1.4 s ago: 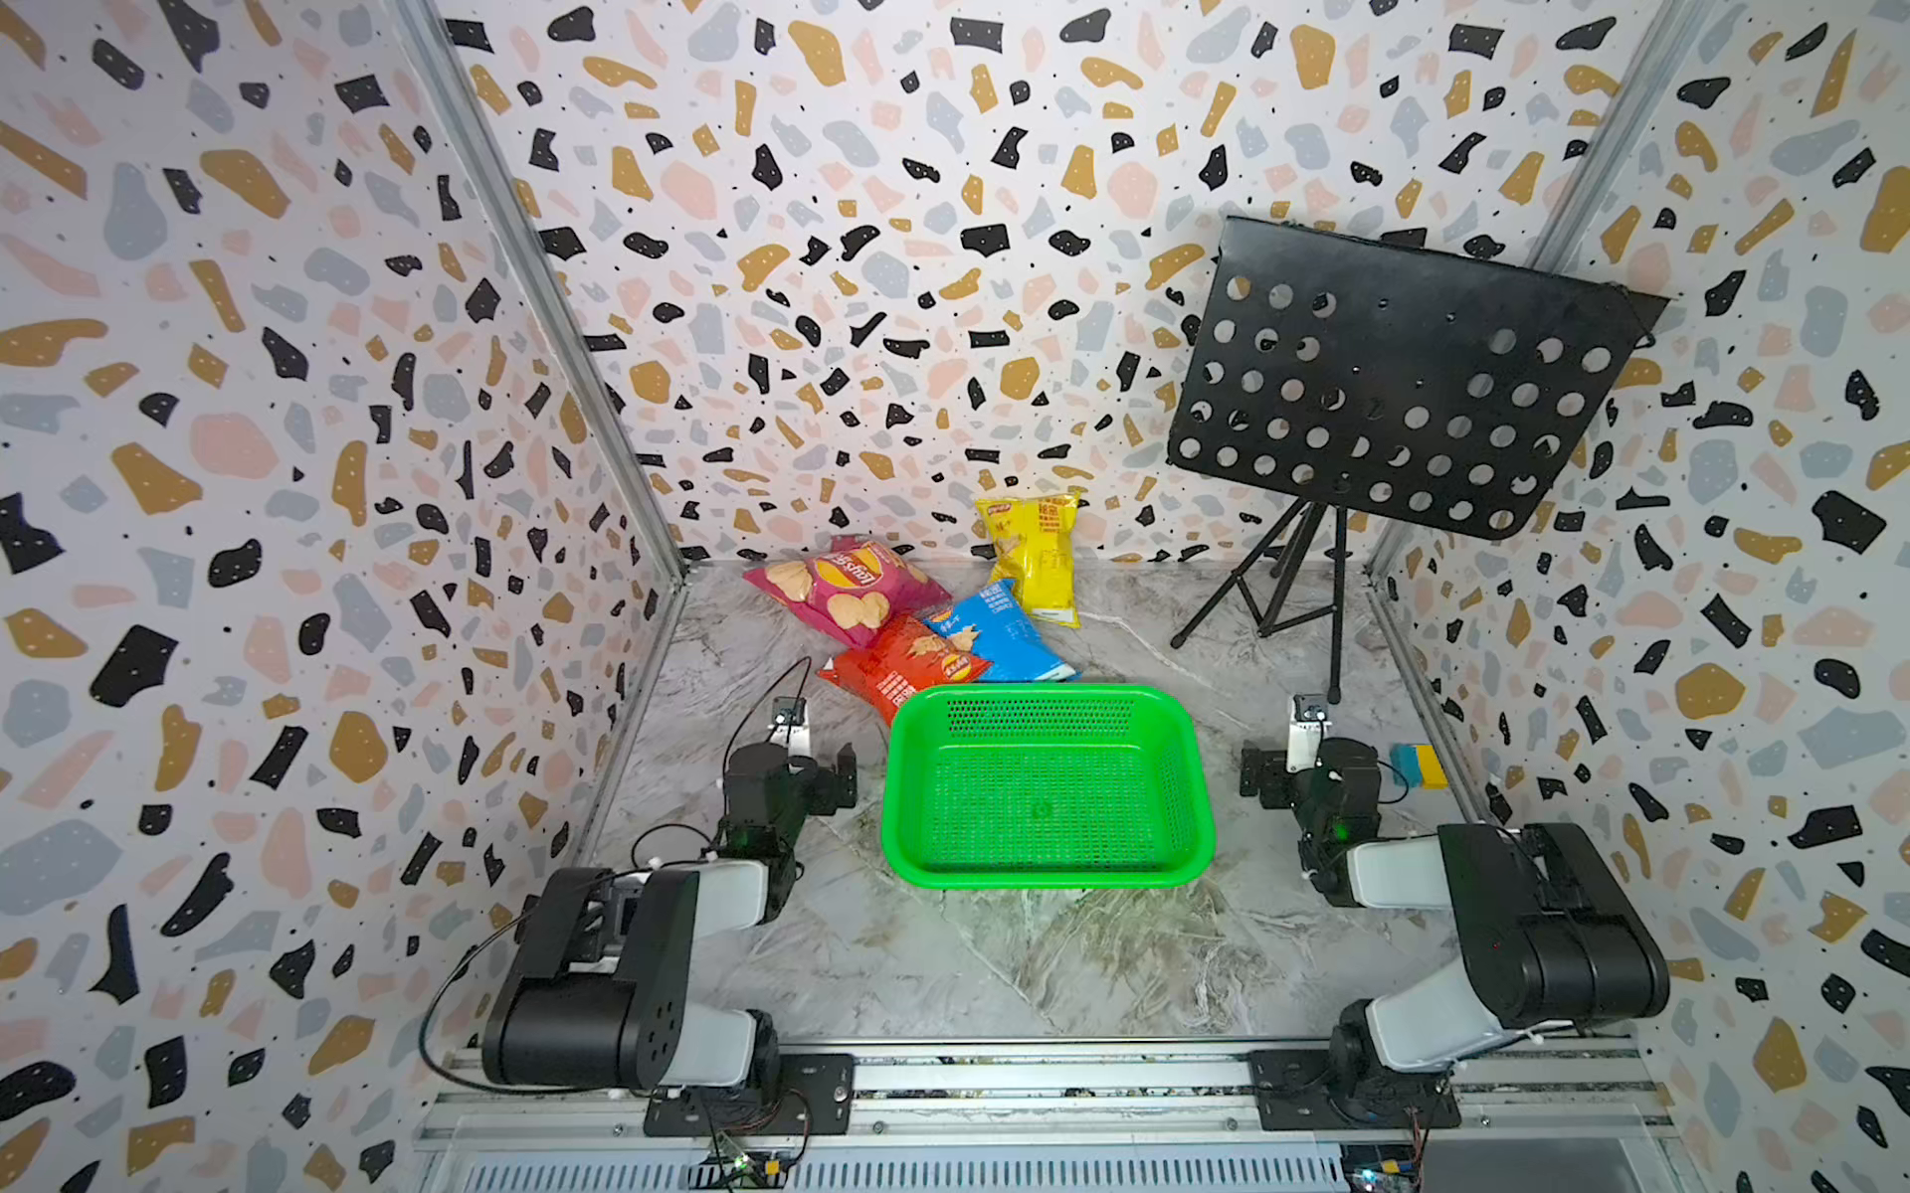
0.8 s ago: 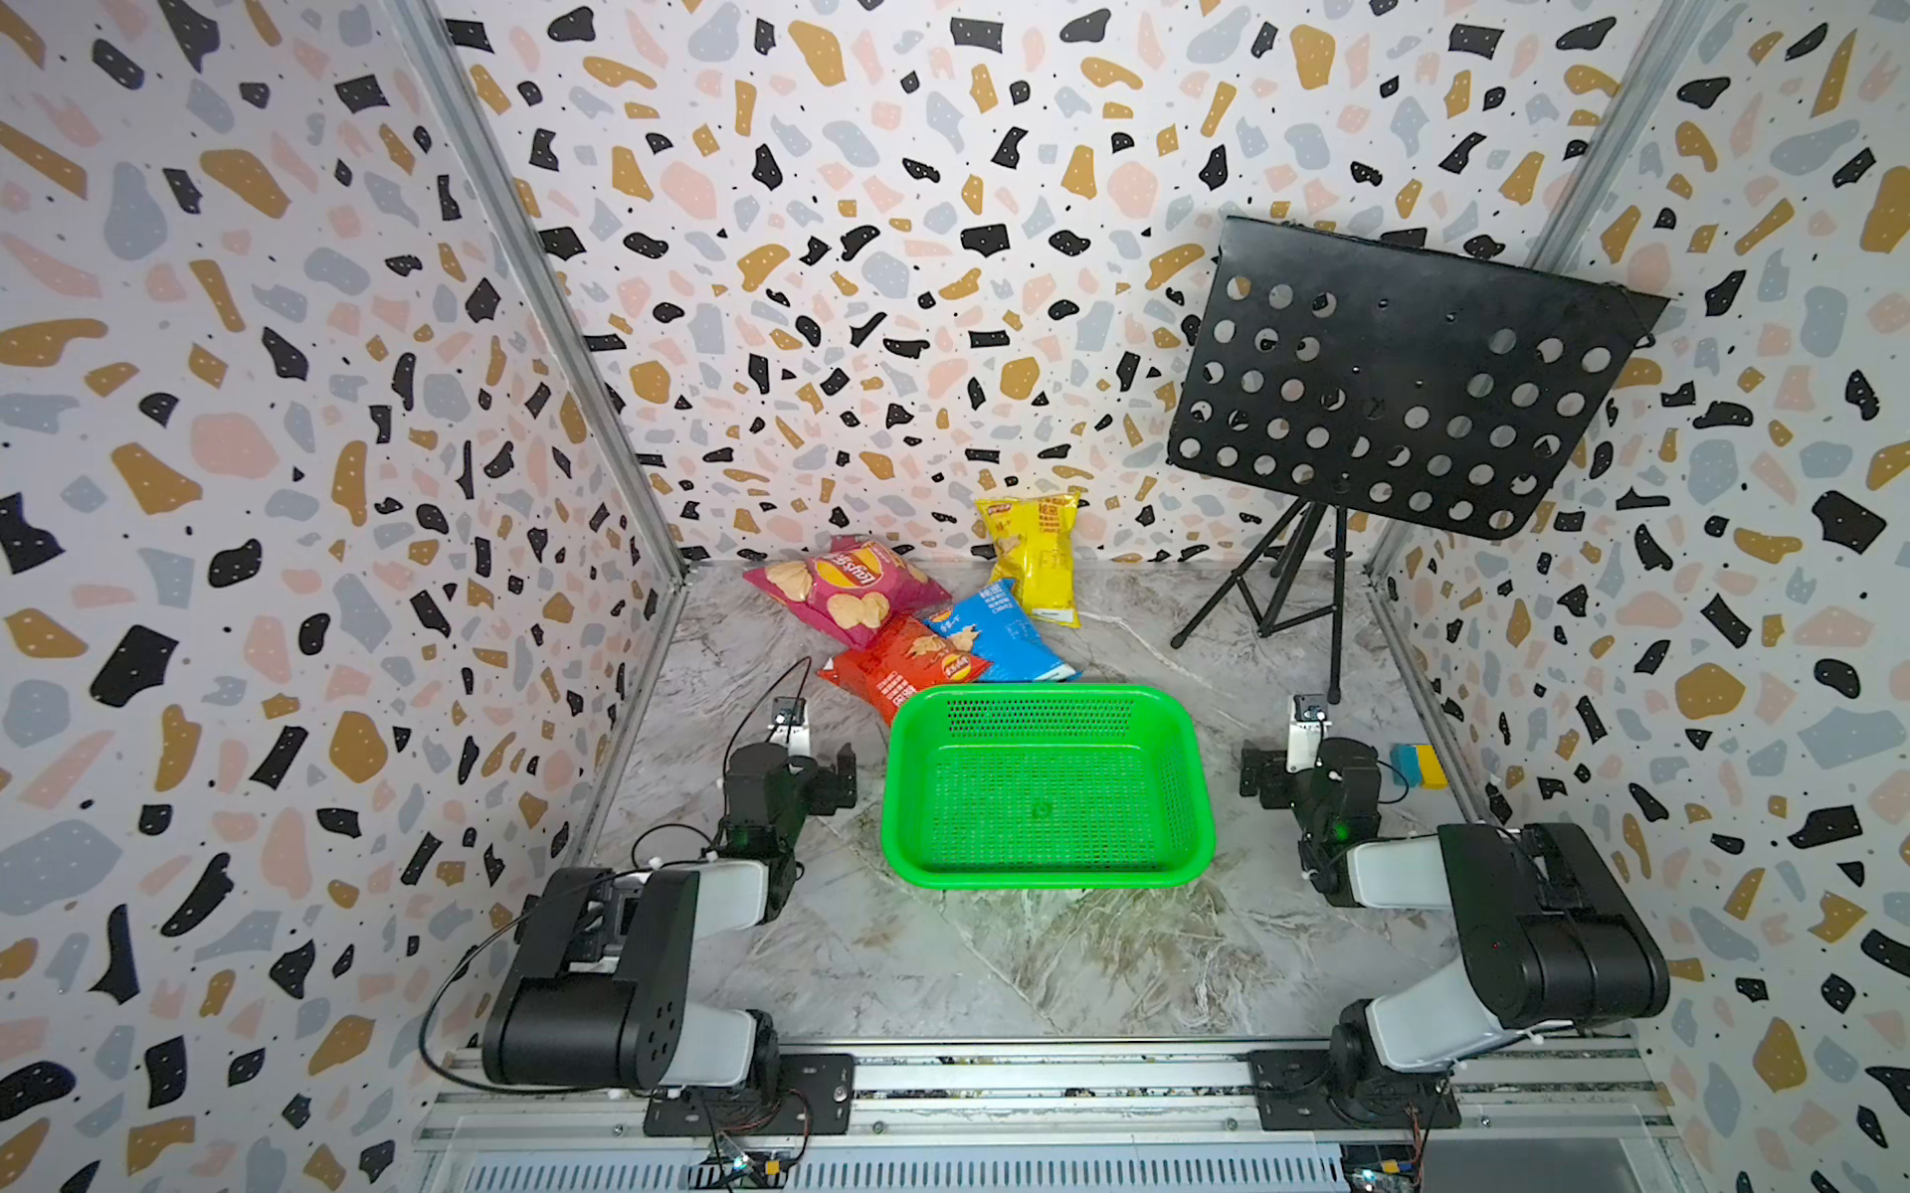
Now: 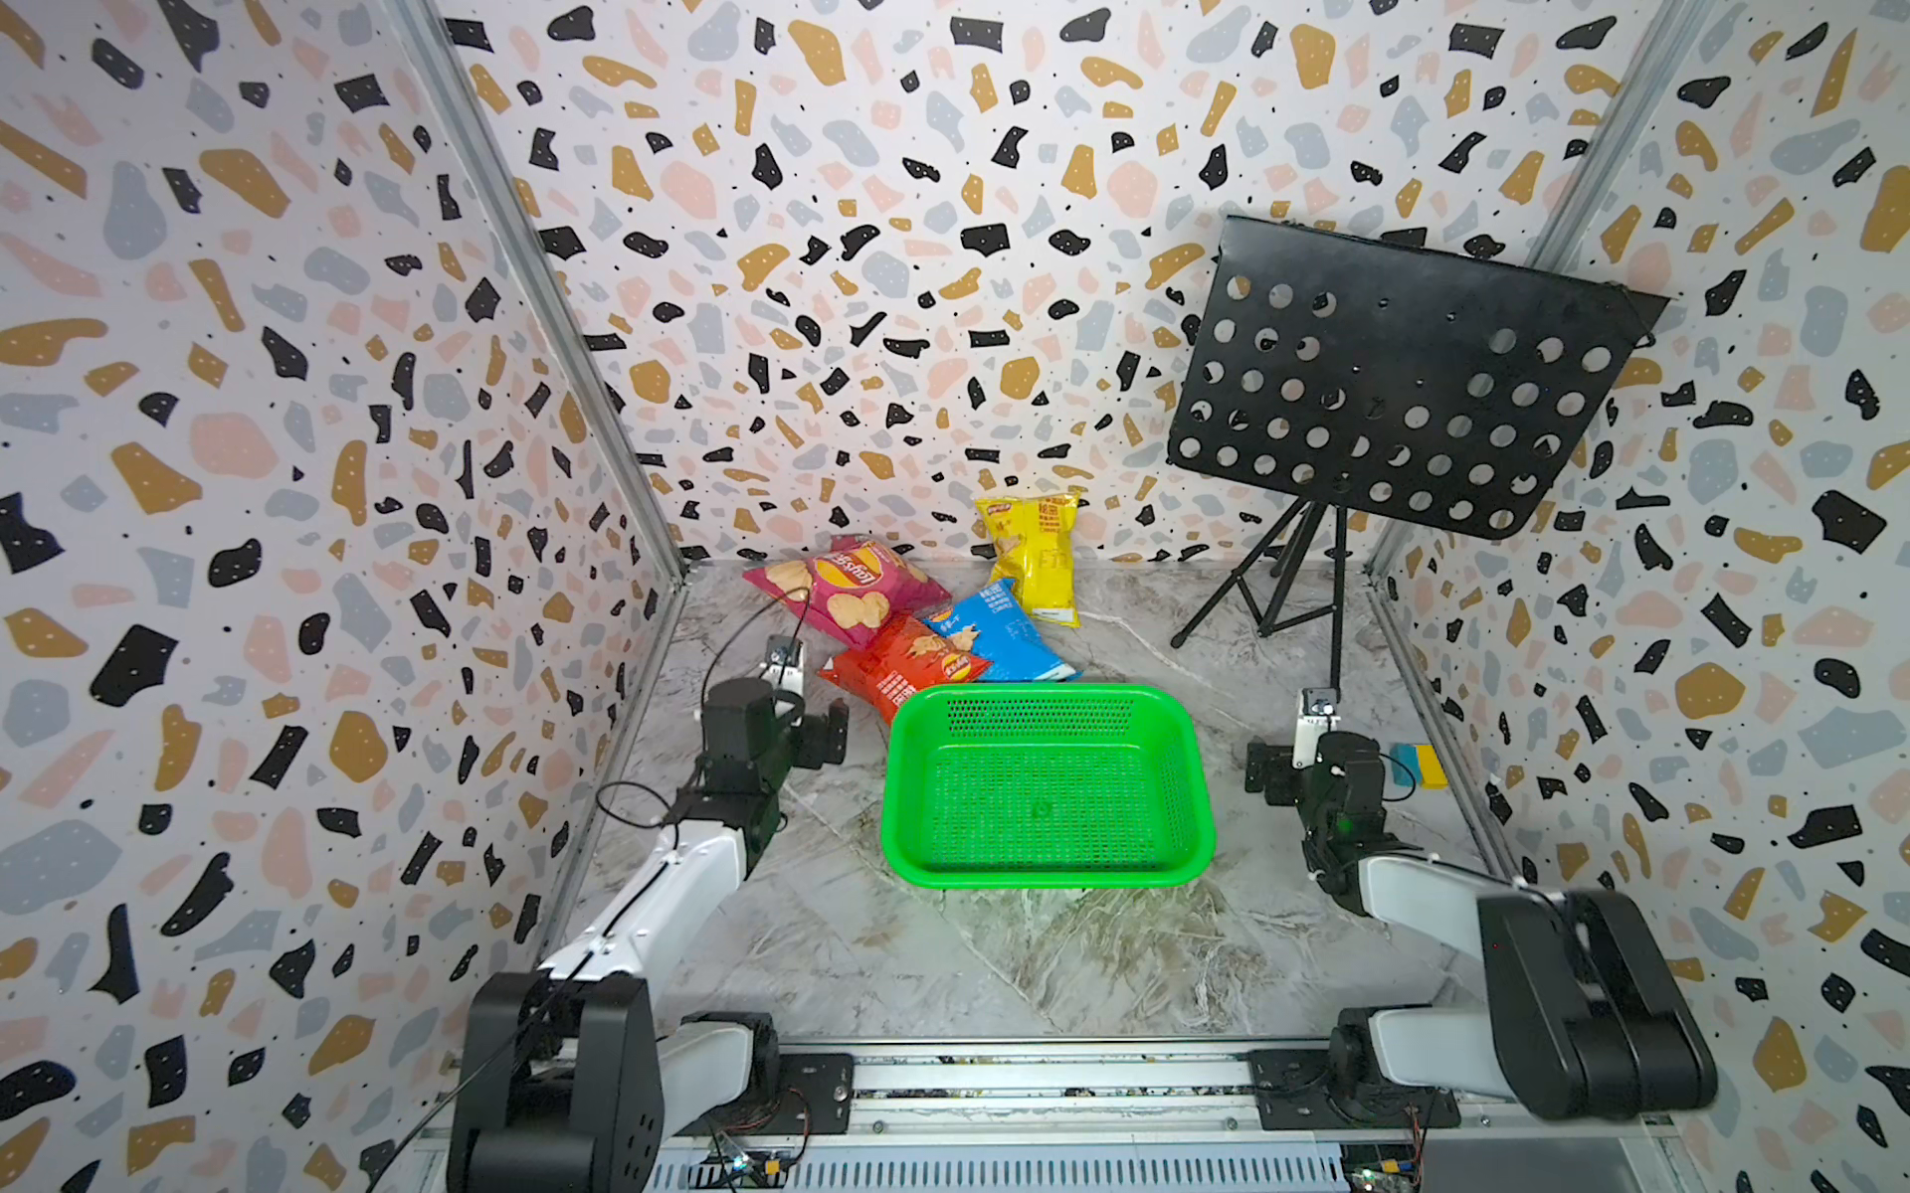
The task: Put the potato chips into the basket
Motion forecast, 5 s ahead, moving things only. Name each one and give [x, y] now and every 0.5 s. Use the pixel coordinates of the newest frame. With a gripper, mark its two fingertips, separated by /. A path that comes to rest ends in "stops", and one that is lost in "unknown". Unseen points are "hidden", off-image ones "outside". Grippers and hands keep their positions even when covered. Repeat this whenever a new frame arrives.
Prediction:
red chip bag: [904, 665] [904, 665] [904, 665] [904, 665] [907, 663] [898, 674] [856, 704] stops
left gripper: [845, 704]/[842, 752] [858, 688]/[855, 732] [872, 672]/[869, 713] [885, 656]/[882, 695] [882, 656]/[879, 687] [876, 639]/[873, 667] [868, 614]/[868, 653] [871, 656]/[868, 698] [861, 673]/[860, 713] [852, 682]/[852, 717] [841, 681]/[841, 706]

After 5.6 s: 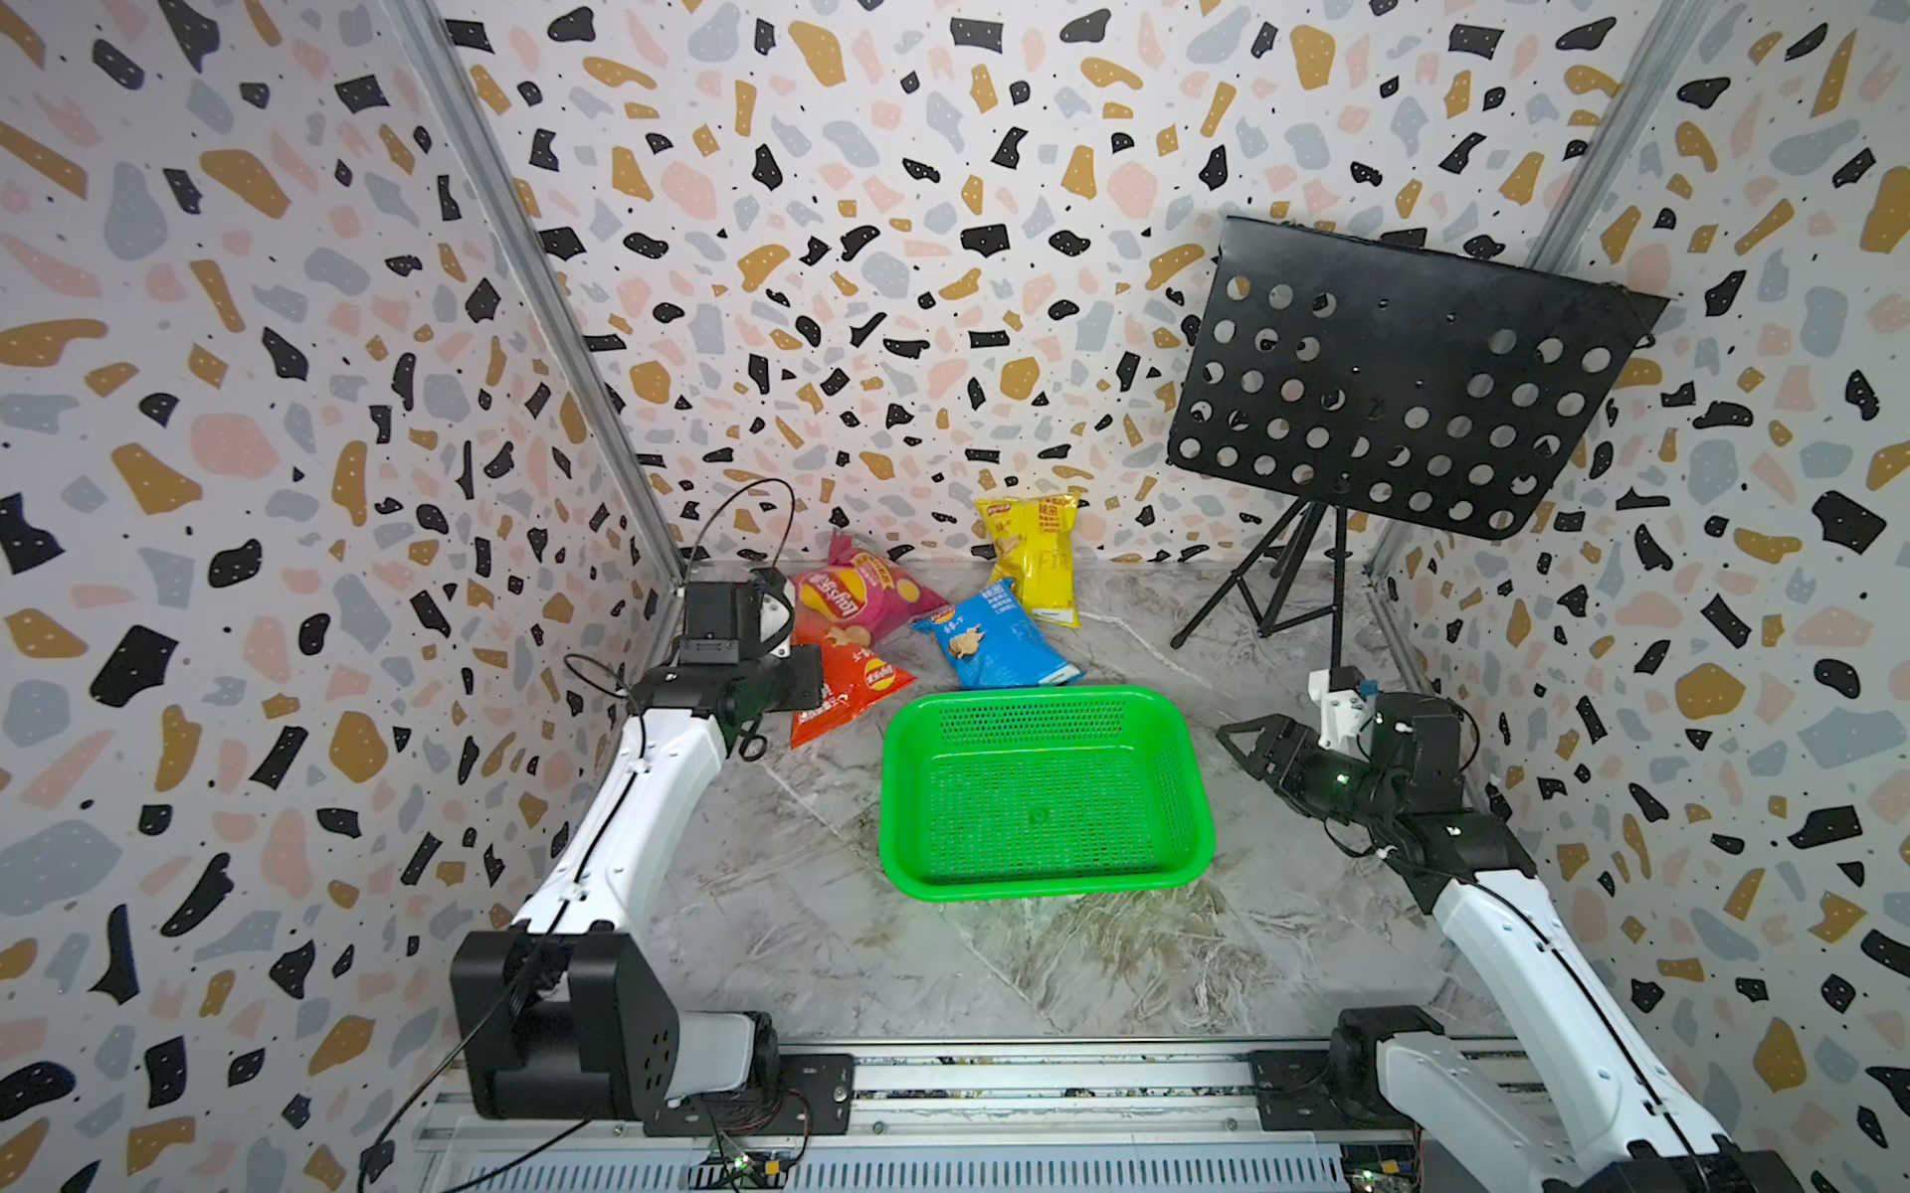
red chip bag: [842, 677] [890, 674] [971, 738] [976, 793] [969, 799] [966, 794] [962, 796] [963, 803] stops
left gripper: [821, 665]/[821, 689] [853, 668]/[849, 688] [947, 728]/[938, 744] [955, 778]/[943, 796] [950, 776]/[931, 804] [893, 747]/[867, 801] [850, 778]/[833, 837] stops
right gripper: [1218, 728]/[1245, 769] [1192, 710]/[1228, 755] [1179, 714]/[1218, 758] [1179, 719]/[1218, 764] [1151, 736]/[1188, 774] [1054, 755]/[1082, 787] [969, 762]/[986, 805] [947, 786]/[969, 828] [943, 793]/[970, 835] [922, 832]/[949, 868] [919, 826]/[946, 865]

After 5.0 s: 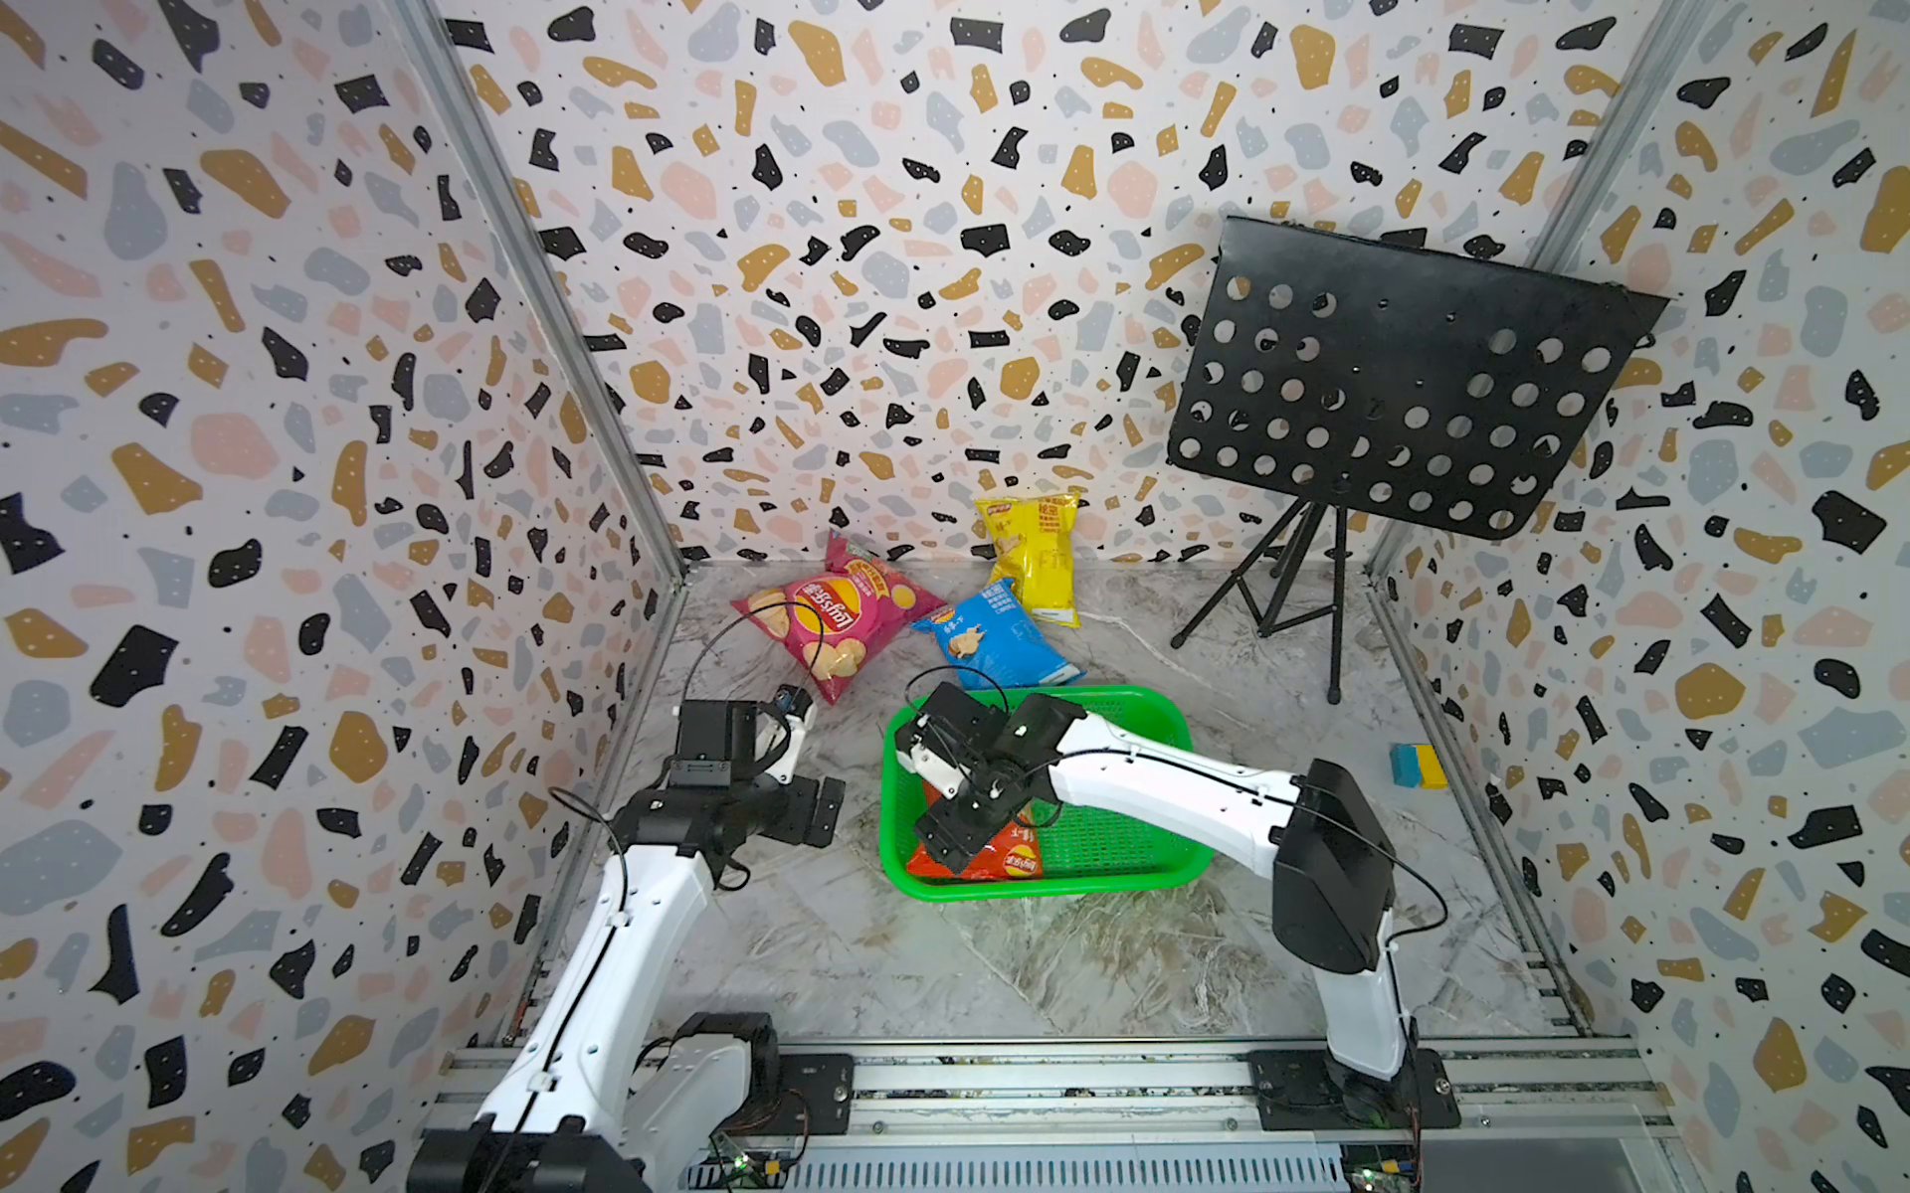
blue chip bag: [994, 638] [994, 638] [994, 638] [994, 638] [993, 638] [989, 638] [997, 632] [1012, 591] [1074, 617] [1095, 729] [1094, 769]
right gripper: [919, 826]/[946, 865] [981, 709]/[1004, 753] [993, 644]/[1009, 685] [979, 633]/[1000, 670] [991, 634]/[1011, 666] [991, 629]/[1009, 658] [994, 623]/[1009, 650] [1012, 579]/[1024, 605] [1083, 605]/[1092, 632] [1101, 719]/[1112, 746] [1100, 758]/[1112, 784]

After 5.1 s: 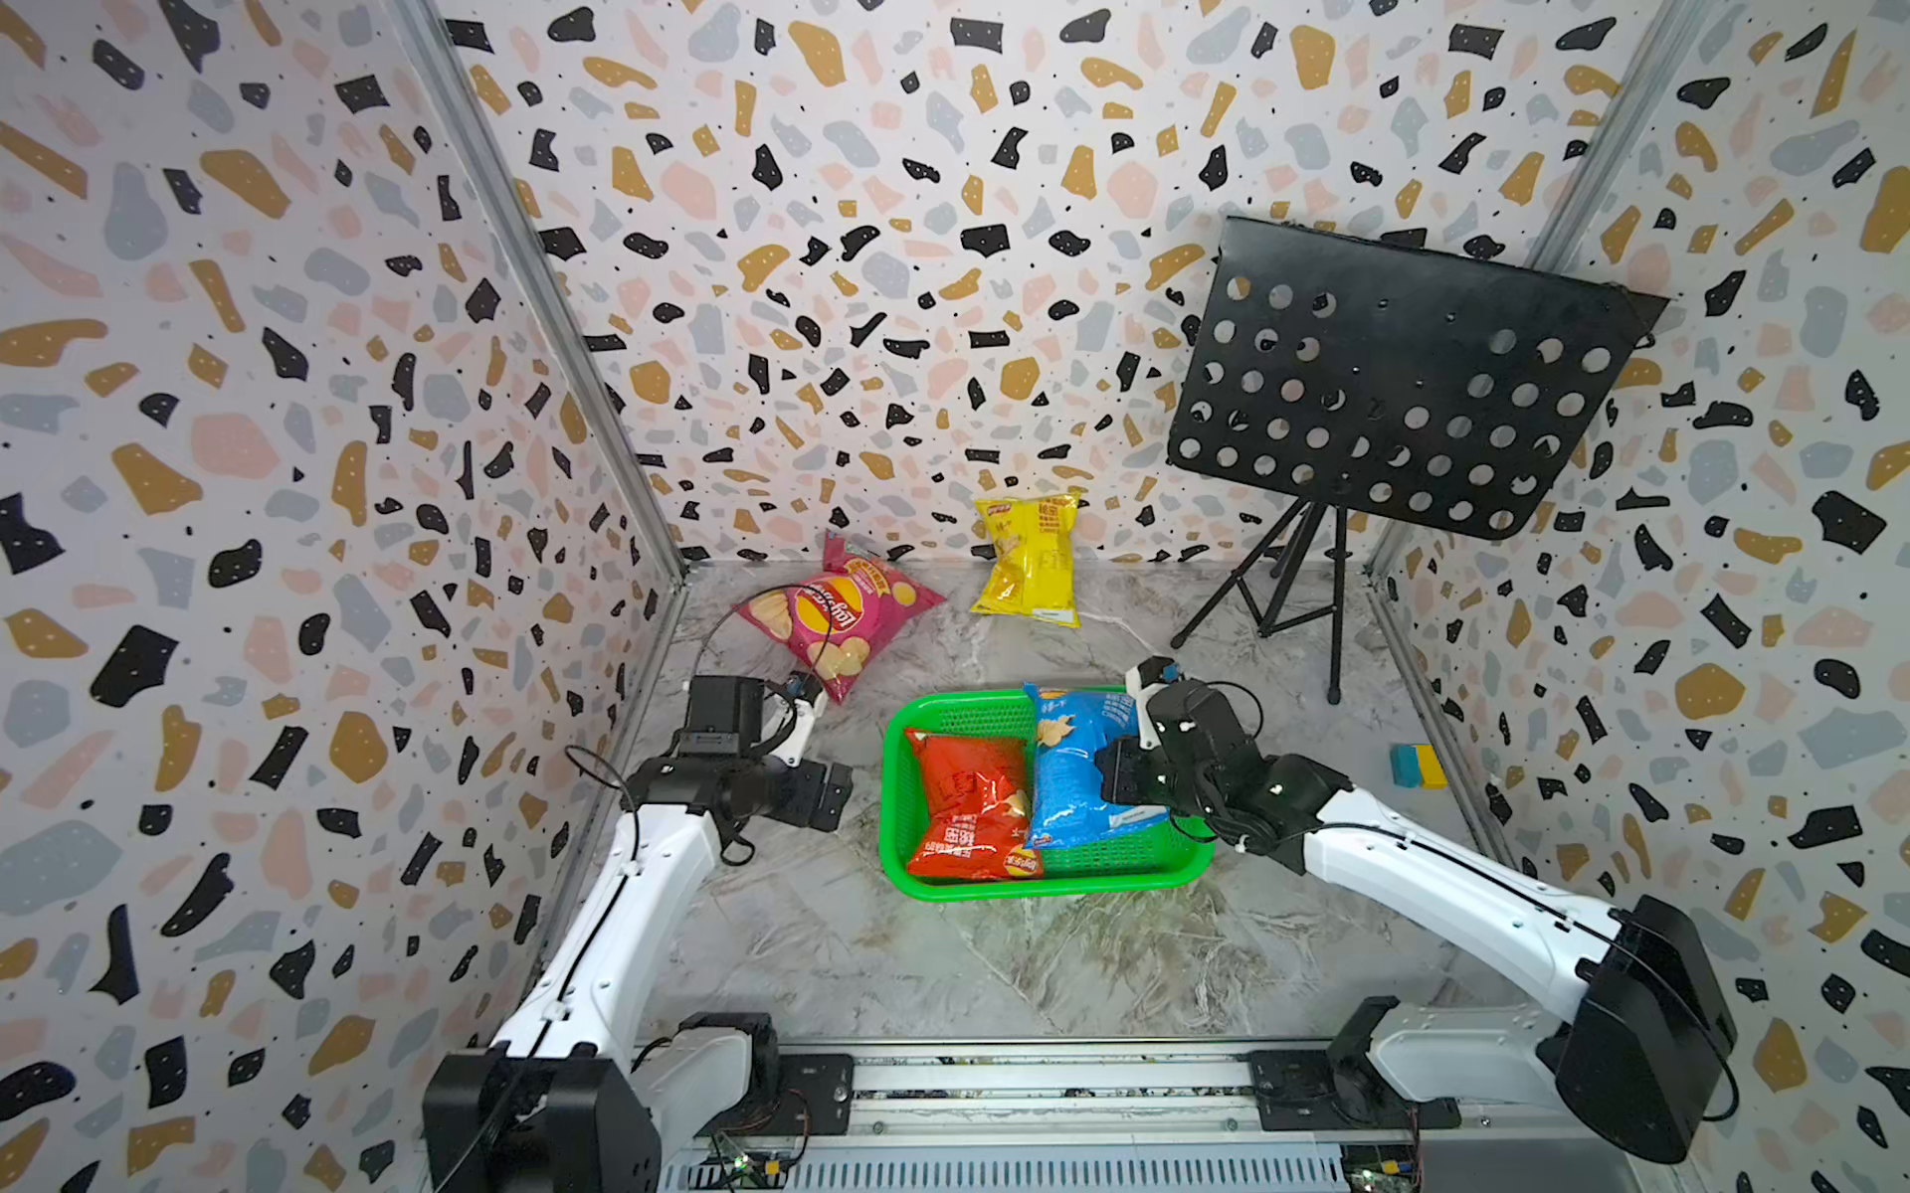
right gripper: [1098, 758]/[1110, 784] [1098, 775]/[1110, 808] [1095, 746]/[1113, 790] [1101, 793]/[1116, 840] [1101, 807]/[1116, 852] [1079, 741]/[1098, 786] [1041, 641]/[1055, 688] [1016, 573]/[1024, 616] stops

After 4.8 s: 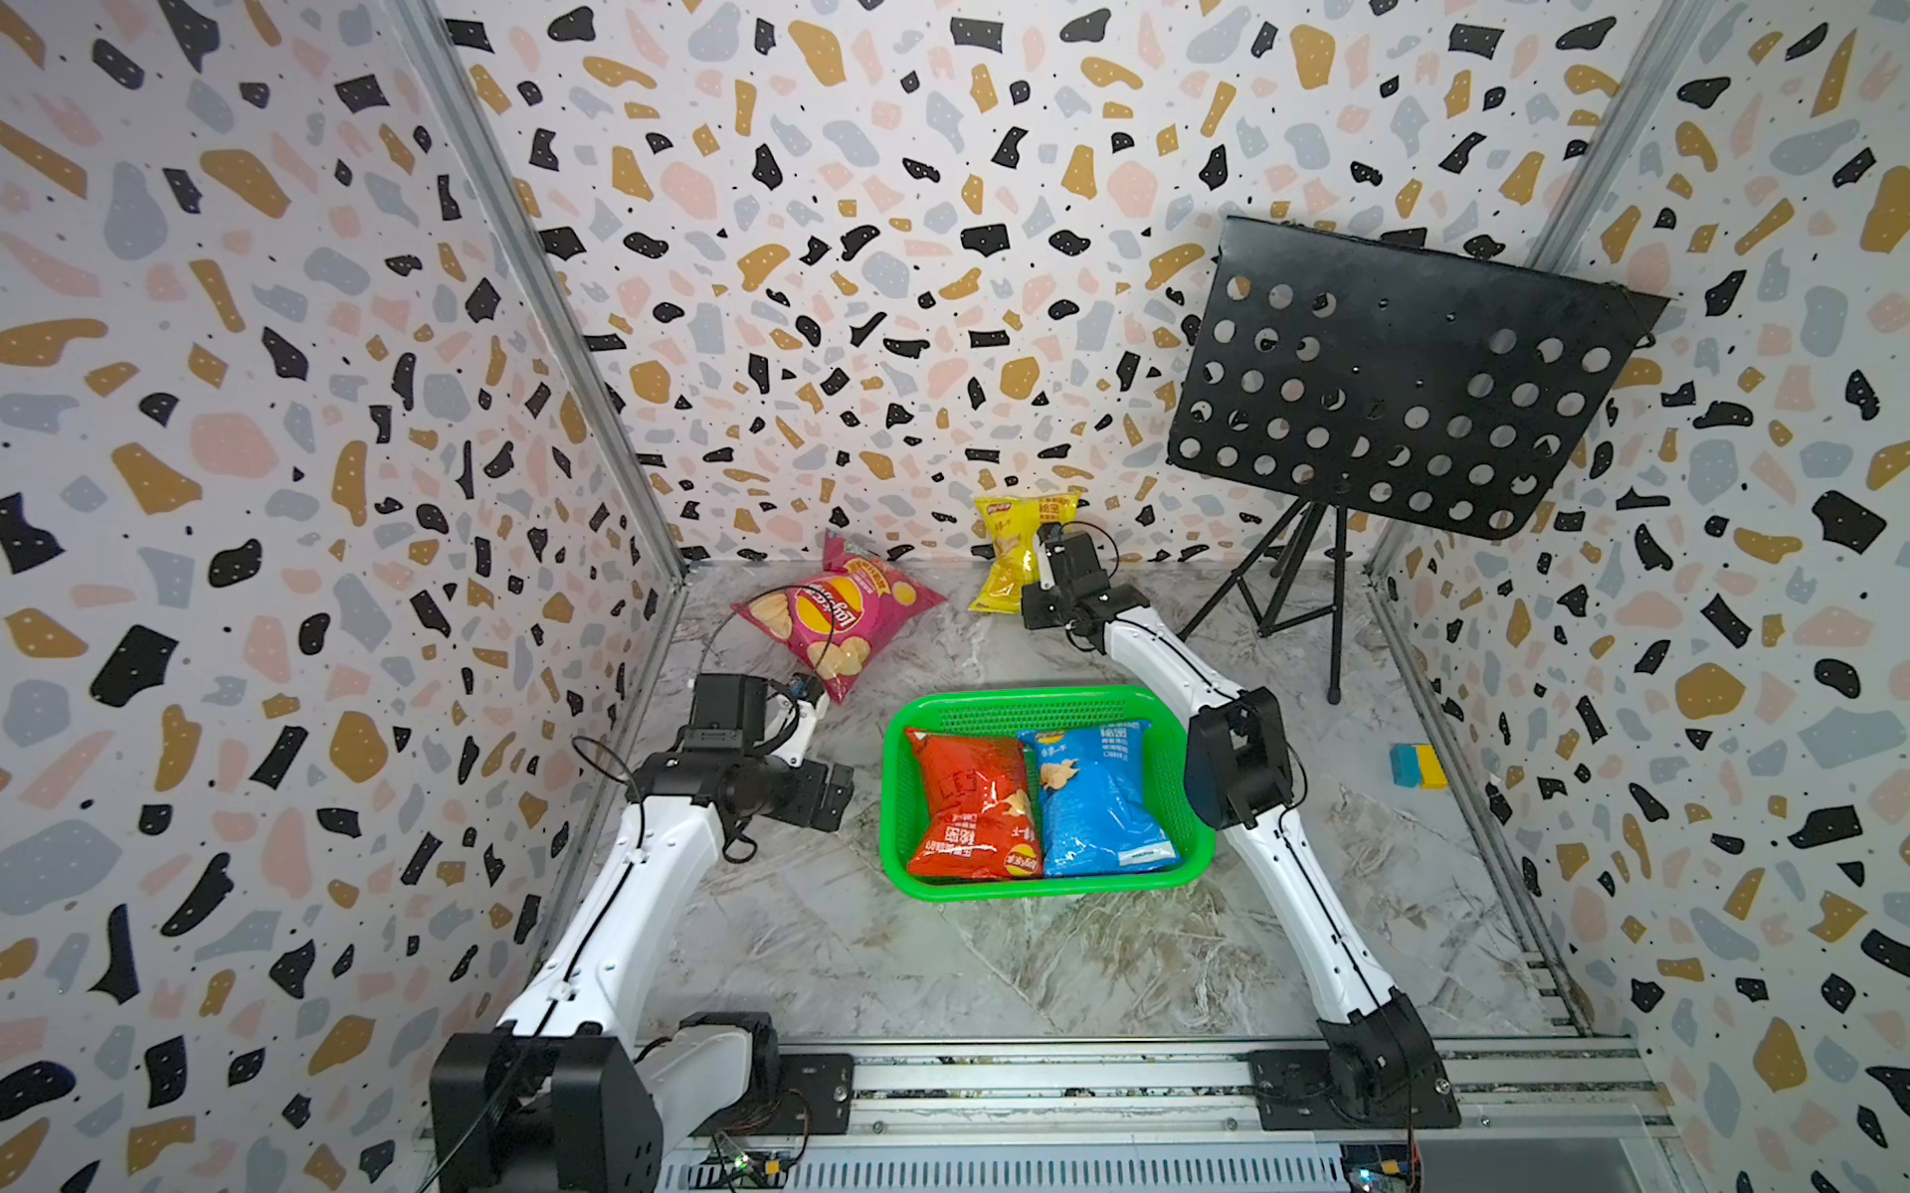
yellow chip bag: [1027, 558] [1027, 558] [1027, 558] [1033, 552] [1026, 513] [1019, 550] [1015, 597] [1017, 599] [1003, 618] [990, 633] [980, 639]
left gripper: [854, 769]/[836, 826] [854, 769]/[836, 826] [854, 769]/[836, 826] [854, 769]/[836, 826] [854, 769]/[836, 826] [860, 747]/[840, 799] [896, 715]/[866, 760] [912, 669]/[882, 709] [926, 656]/[895, 697] [940, 663]/[906, 699] [937, 666]/[917, 687]
right gripper: [1024, 588]/[1027, 626] [1018, 579]/[1021, 614] [1027, 576]/[1030, 602] [1033, 576]/[1036, 599] [1039, 535]/[1046, 557] [1039, 564]/[1053, 580] [1052, 617]/[1065, 632] [1063, 630]/[1075, 642] [1051, 649]/[1063, 661] [1037, 660]/[1050, 672] [1037, 665]/[1057, 683]

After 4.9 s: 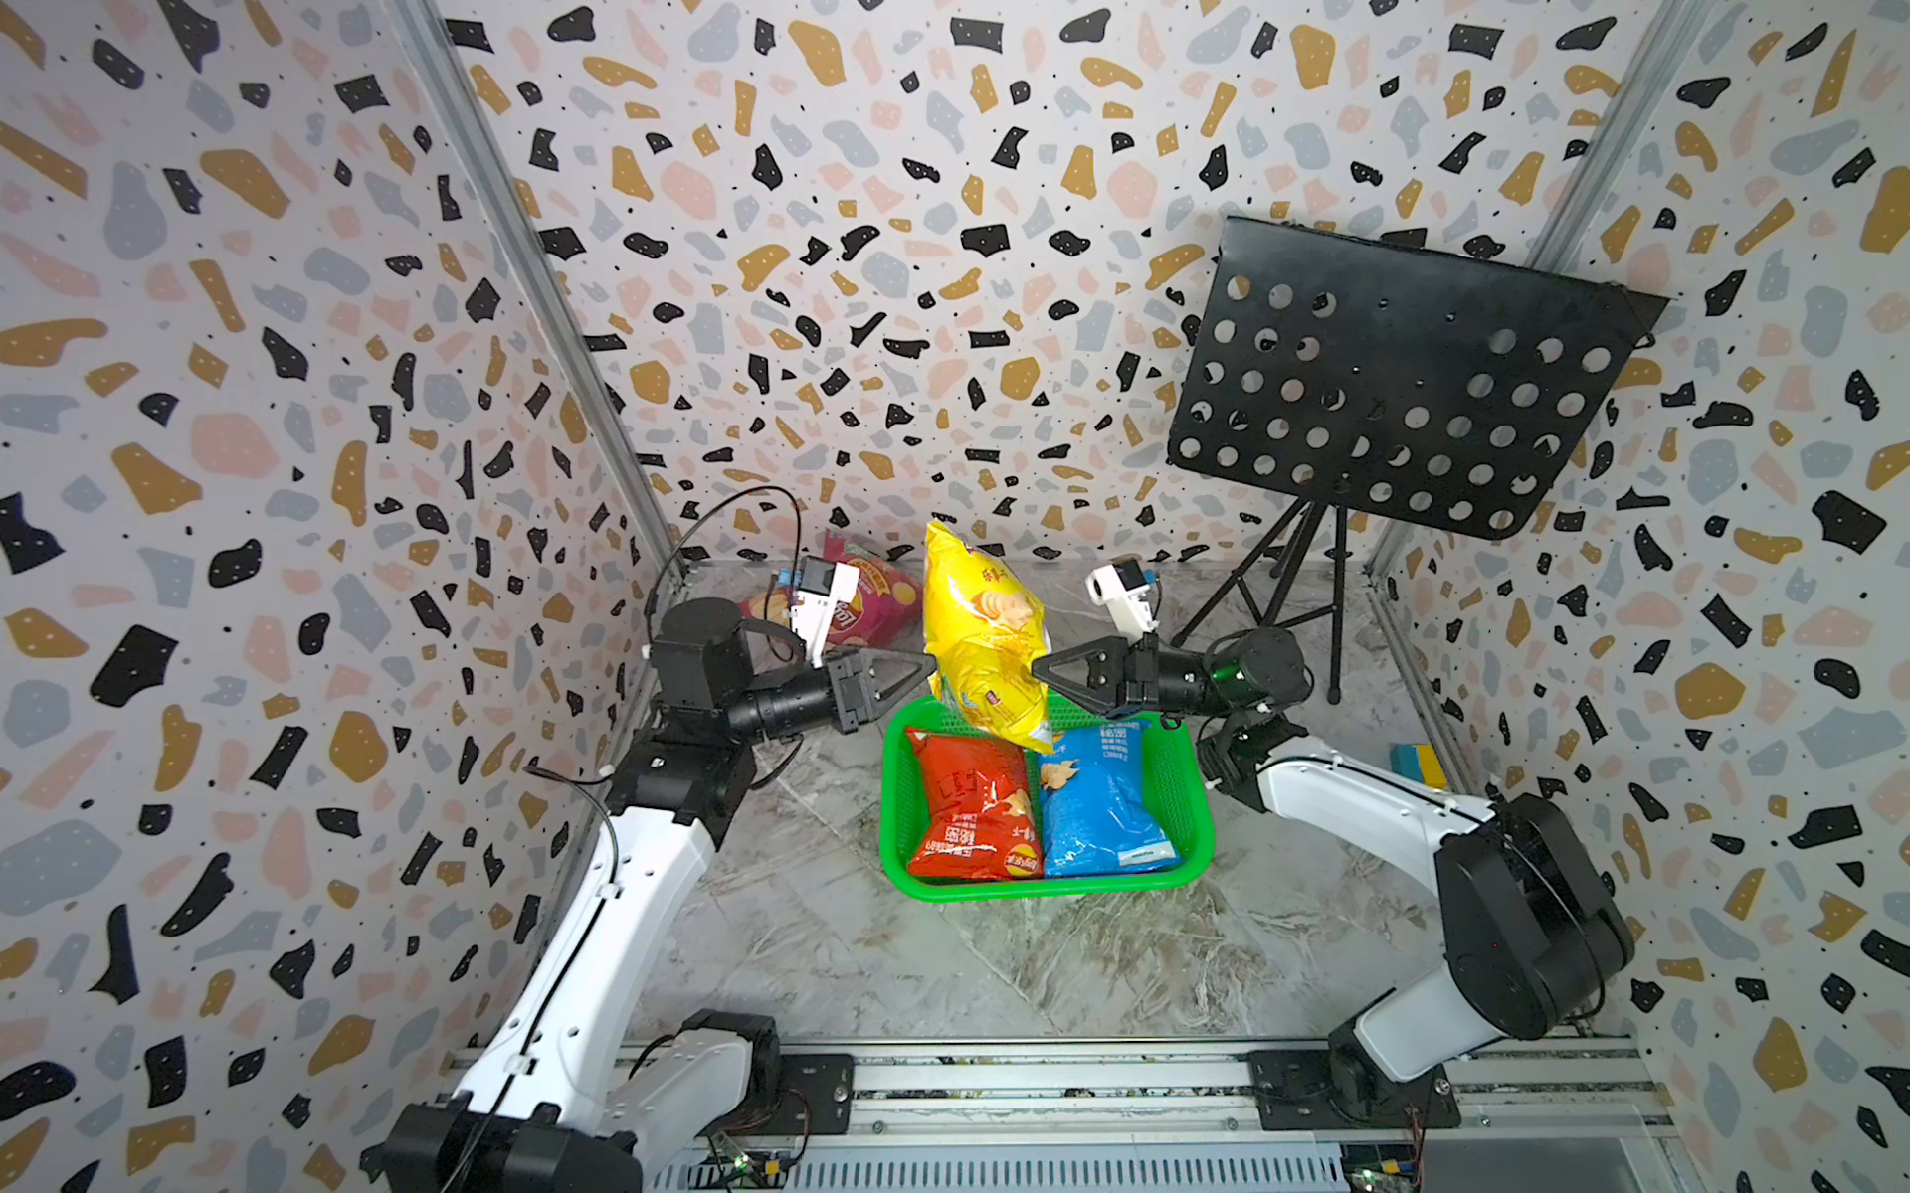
yellow chip bag: [985, 635] [950, 663] [1012, 721] [1065, 748] [1090, 766] [1104, 778] [1104, 774] [1107, 780] stops
left gripper: [937, 665]/[916, 686] [937, 673]/[921, 691] [1006, 703]/[991, 723] [1071, 707]/[1054, 733] [1110, 724]/[1089, 757] [1139, 736]/[1109, 785] [1040, 693]/[1005, 752] [907, 771]/[883, 833] [884, 793]/[863, 856] stops
right gripper: [1030, 665]/[1047, 680] [1084, 665]/[1120, 702] [1200, 718]/[1222, 771] [1255, 745]/[1273, 809] [1267, 753]/[1285, 819] [1268, 758]/[1286, 823] [1172, 746]/[1195, 797] [1063, 735]/[1092, 769] [1069, 742]/[1099, 769] [1084, 732]/[1118, 759] [1108, 765]/[1137, 798]

